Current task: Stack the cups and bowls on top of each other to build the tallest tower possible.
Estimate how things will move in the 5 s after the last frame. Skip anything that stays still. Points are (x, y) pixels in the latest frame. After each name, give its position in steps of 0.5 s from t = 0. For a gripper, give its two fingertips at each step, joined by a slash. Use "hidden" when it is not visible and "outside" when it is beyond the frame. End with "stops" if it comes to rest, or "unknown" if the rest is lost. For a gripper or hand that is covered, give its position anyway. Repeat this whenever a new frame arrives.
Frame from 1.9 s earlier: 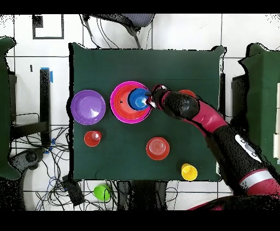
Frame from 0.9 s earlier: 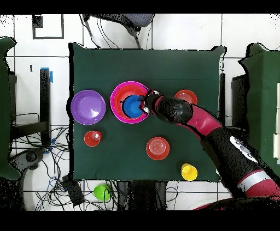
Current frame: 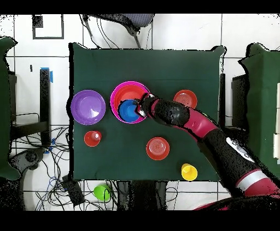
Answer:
blue bowl: (130, 111) (133, 109) (133, 108) (131, 110) (127, 115) (129, 115) (131, 115) (135, 113) (139, 111) (137, 111) (131, 113)
gripper: (133, 103)/(133, 103) (135, 101)/(135, 101) (135, 98)/(135, 98) (133, 101)/(133, 101) (130, 107)/(130, 107) (131, 107)/(131, 107) (133, 106)/(133, 106) (136, 105)/(136, 105) (139, 103)/(139, 103) (139, 101)/(139, 101) (133, 104)/(133, 104)

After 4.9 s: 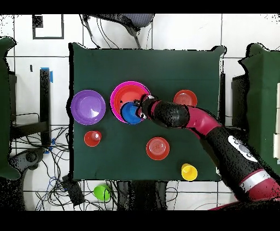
blue bowl: (132, 113) (126, 116) (128, 115) (130, 110) (131, 109) (133, 108) (133, 107) (133, 106) (133, 106) (133, 106) (131, 99)
gripper: (134, 104)/(134, 104) (127, 107)/(127, 107) (129, 106)/(129, 106) (131, 101)/(131, 101) (133, 99)/(133, 99) (133, 99)/(133, 99) (134, 98)/(134, 98) (133, 97)/(133, 97) (134, 97)/(135, 94) (133, 97)/(136, 89) (133, 98)/(135, 90)

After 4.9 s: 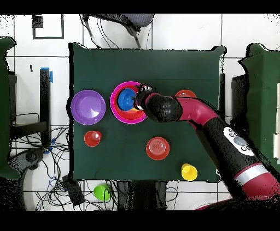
blue bowl: (129, 100) (141, 96) (144, 95) (144, 95) (144, 96) (144, 96) (145, 98) (146, 102) (147, 102) (147, 104) (145, 106)
gripper: (132, 98)/(135, 89) (137, 97)/(140, 89) (147, 94)/(149, 85) (148, 93)/(150, 85) (145, 97)/(147, 89) (145, 100)/(146, 92) (146, 105)/(148, 97) (145, 108)/(147, 100) (146, 109)/(148, 101) (145, 109)/(148, 101) (142, 113)/(144, 105)

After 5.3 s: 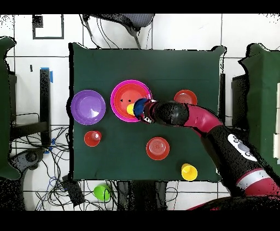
blue bowl: (144, 109) (139, 114) (137, 116) (136, 109) (136, 101) (131, 93) (125, 100) (124, 101) (124, 101) stops
yellow cup: (136, 110) (133, 111) (133, 111) hidden hidden hidden hidden (139, 102) stops
gripper: (138, 115)/(141, 108) (132, 119)/(135, 111) (131, 120)/(133, 112) (130, 113)/(133, 105) (129, 100)/(132, 92) (128, 100)/(131, 92) (125, 102)/(128, 94) (124, 103)/(127, 95) (125, 103)/(127, 95) (124, 105)/(126, 97) (123, 104)/(125, 96)

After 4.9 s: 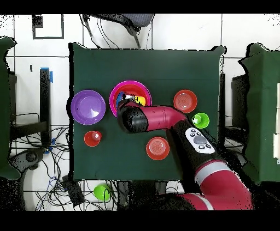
blue bowl: (123, 103) (124, 103) (127, 107) (136, 109) (143, 110) (150, 110) (151, 109) (150, 110) (145, 114) (135, 115) (123, 115)
yellow cup: (136, 102) (139, 102) (144, 103) (152, 104) (159, 104) (166, 103) (167, 102) (167, 102) (166, 106) (165, 109) (165, 109)
large pink bowl: (130, 101) (132, 102) (138, 104) (146, 105) (153, 106) (160, 106) stops
large red bowl: (130, 102) (132, 102) (138, 104) (146, 105) (153, 107) (159, 106) stops
gripper: (123, 104)/(125, 96) (127, 103)/(128, 95) (136, 108)/(137, 100) (145, 109)/(146, 101) (151, 109)/(152, 102) (157, 103)/(157, 101) (156, 102)/(156, 100) (156, 103)/(156, 102) (153, 109)/(153, 109) (143, 109)/(143, 109) (132, 110)/(132, 110)

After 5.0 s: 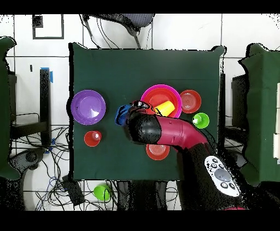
blue bowl: (124, 115) (117, 119) (114, 123) (112, 121) stops
gripper: (133, 109)/(133, 109) (124, 114)/(124, 114) (117, 124)/(120, 116) (121, 126)/(124, 118) (128, 122)/(131, 114) (136, 110)/(139, 102) (147, 96)/(149, 88) (151, 92)/(153, 83) (157, 95)/(158, 87) (163, 101)/(164, 93) (166, 105)/(166, 97)

